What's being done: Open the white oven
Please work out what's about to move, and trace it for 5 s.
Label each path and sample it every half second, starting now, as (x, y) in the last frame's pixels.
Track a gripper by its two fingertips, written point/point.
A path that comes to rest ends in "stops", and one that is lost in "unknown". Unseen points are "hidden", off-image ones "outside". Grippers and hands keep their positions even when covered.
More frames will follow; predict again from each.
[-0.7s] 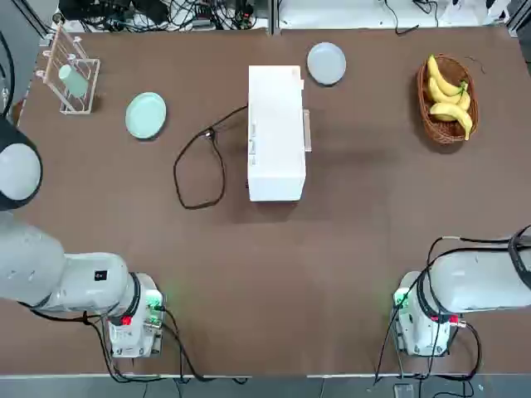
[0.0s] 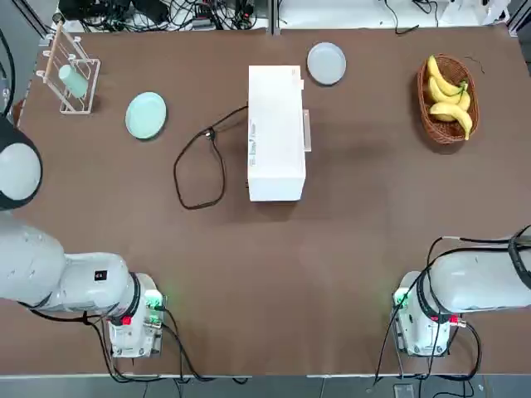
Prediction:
white oven door: (304, 137) (304, 137) (304, 137) (304, 137) (304, 137) (304, 137) (305, 137) (310, 140) (314, 142) (320, 152) (320, 156)
left gripper: outside outside (199, 58)/(219, 52) (242, 88)/(246, 86) (259, 107)/(263, 107) (262, 113)/(265, 112) (262, 114)/(265, 113) (262, 114)/(265, 113) (262, 114)/(265, 113) (253, 99)/(261, 96) (236, 75)/(254, 69)
right gripper: outside outside (349, 87)/(351, 91) (318, 114)/(320, 117) (311, 125)/(313, 128) (307, 128)/(309, 131) (309, 128)/(311, 132) (317, 131)/(319, 135) (325, 134)/(328, 138) (360, 127)/(365, 130) (399, 110)/(408, 111)

